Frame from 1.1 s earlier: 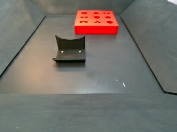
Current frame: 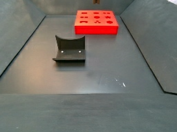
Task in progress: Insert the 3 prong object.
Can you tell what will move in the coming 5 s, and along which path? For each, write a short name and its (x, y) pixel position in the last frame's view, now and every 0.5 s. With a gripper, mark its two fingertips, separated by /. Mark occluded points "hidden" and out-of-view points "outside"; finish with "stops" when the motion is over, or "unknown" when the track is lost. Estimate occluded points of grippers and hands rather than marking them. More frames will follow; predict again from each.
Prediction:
brown three-prong peg: (96, 1) (96, 2) (95, 5) (97, 8) (98, 9) (97, 11) (99, 12) (98, 15) (98, 16) (98, 17) (99, 20)
robot gripper: outside outside outside (92, 4)/(100, 2) (93, 5)/(100, 3) (93, 8)/(100, 6) (94, 9)/(101, 7) (93, 13)/(101, 10) (93, 15)/(101, 12) (94, 16)/(101, 13) (95, 19)/(102, 17)

